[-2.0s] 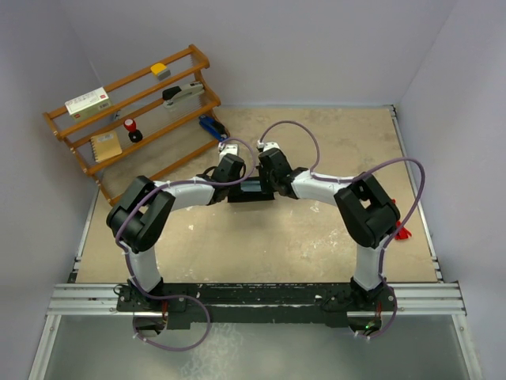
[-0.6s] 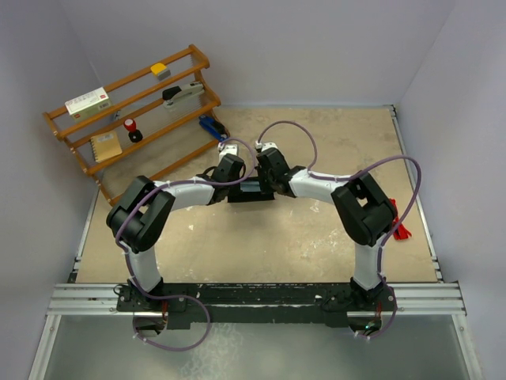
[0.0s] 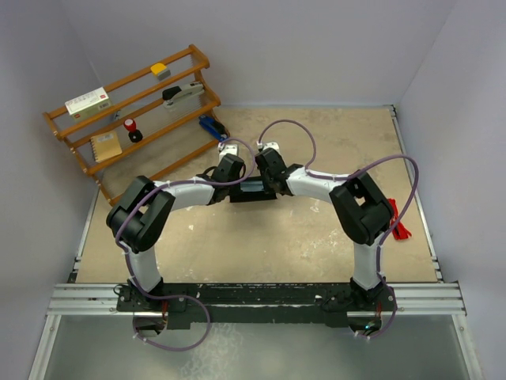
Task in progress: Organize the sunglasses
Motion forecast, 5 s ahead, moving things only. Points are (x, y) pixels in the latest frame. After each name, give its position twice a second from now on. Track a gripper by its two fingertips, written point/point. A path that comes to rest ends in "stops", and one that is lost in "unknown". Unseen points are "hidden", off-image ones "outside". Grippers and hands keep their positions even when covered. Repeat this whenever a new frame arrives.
robot's right gripper: (272, 185)/(272, 185) (265, 184)/(265, 184) (261, 186)/(261, 186) (262, 189)/(262, 189) (266, 187)/(266, 187) stops

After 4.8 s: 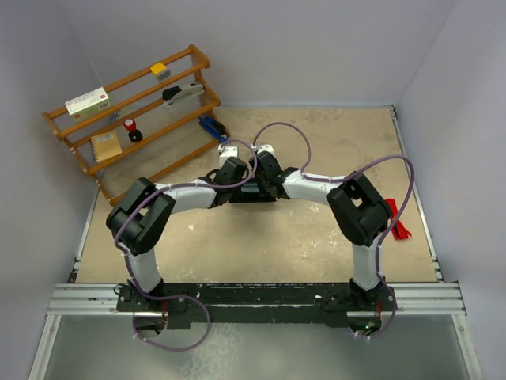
black glasses case: (252, 190) (251, 190) (251, 190) (251, 190) (251, 190) (251, 191) (252, 197) (255, 201) stops
light blue cleaning cloth: (251, 188) (251, 187) (250, 187) (250, 187) (250, 187) (250, 188) (251, 194) (252, 199) stops
robot's left gripper: (233, 187)/(234, 187) (231, 185)/(232, 185) (234, 178)/(234, 178) (232, 176)/(233, 176) (233, 173)/(234, 173) (234, 176)/(235, 176) (230, 184)/(231, 184) (234, 196)/(235, 196) (238, 200)/(239, 200) stops
robot's right gripper: (267, 187)/(267, 187) (267, 187)/(267, 187) (267, 187)/(267, 187) (268, 185)/(271, 184) (270, 186)/(270, 186) (261, 202)/(261, 202) (264, 213)/(264, 213) (270, 214)/(270, 214) (274, 202)/(274, 202) (276, 196)/(276, 196) (262, 195)/(262, 195)

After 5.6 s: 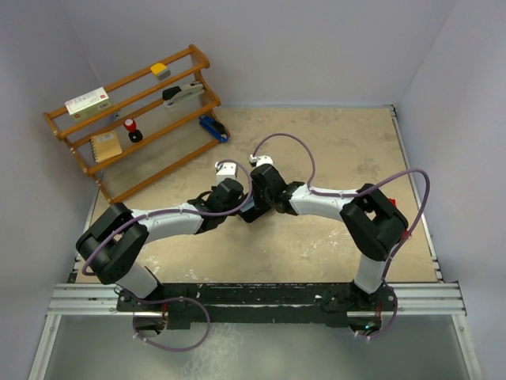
robot's right gripper: (257, 200)/(257, 200) (255, 200)/(255, 200) (253, 199)/(253, 199) (252, 197)/(252, 197) (249, 195)/(249, 195) (245, 198)/(245, 198) (253, 198)/(253, 198) (258, 196)/(258, 196) (253, 197)/(253, 197) (250, 195)/(250, 195) (247, 193)/(247, 193)

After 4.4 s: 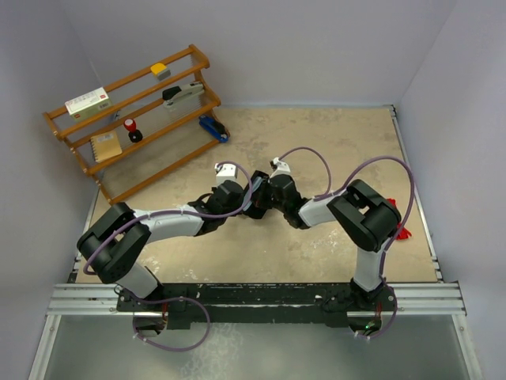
black glasses case: (257, 195) (256, 194) (253, 192) (250, 189) (247, 188) (243, 188) (245, 188) (246, 194) (247, 199) stops
light blue cleaning cloth: (252, 194) (251, 193) (248, 191) (245, 190) (243, 188) (238, 188) (239, 189) (241, 194) (242, 201) stops
robot's left gripper: (236, 204)/(237, 204) (236, 204)/(237, 204) (234, 204)/(235, 204) (235, 204)/(236, 204) (236, 205)/(237, 205) (215, 210)/(216, 210) (223, 199)/(224, 199) (228, 192)/(229, 192) stops
robot's right gripper: (250, 196)/(250, 196) (247, 194)/(247, 194) (244, 190)/(244, 190) (237, 188)/(237, 188) (235, 193)/(235, 193) (239, 195)/(239, 195) (244, 197)/(244, 197) (240, 205)/(240, 205) (242, 209)/(242, 209) (244, 196)/(244, 196) (243, 196)/(243, 196)

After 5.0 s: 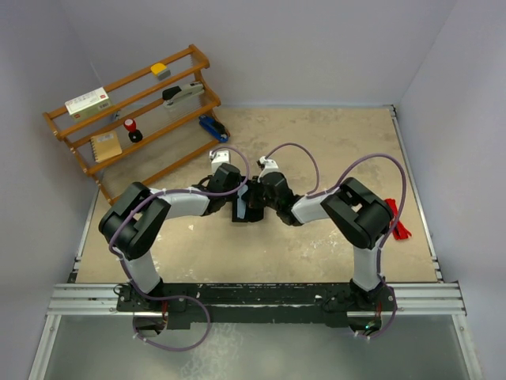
robot's right gripper: (243, 196)/(243, 196) (240, 193)/(240, 193) (236, 191)/(236, 191) (232, 191)/(232, 191) (230, 192)/(230, 192) (235, 190)/(238, 190) (269, 177)/(273, 176) (323, 175)/(329, 175) (345, 169)/(355, 169) (368, 183)/(379, 184) (384, 189)/(391, 192)

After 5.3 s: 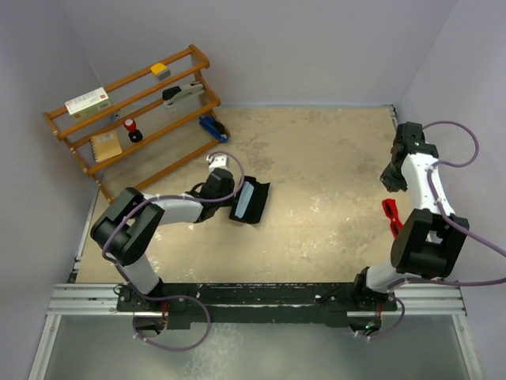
robot's right gripper: (391, 190)/(391, 190) (402, 201)/(402, 201) (407, 207)/(407, 207) (404, 213)/(404, 213) (401, 215)/(401, 215) (401, 215)/(401, 215) (404, 214)/(404, 214) (400, 214)/(400, 214) (381, 206)/(381, 206) (374, 197)/(374, 197) (392, 199)/(392, 199)

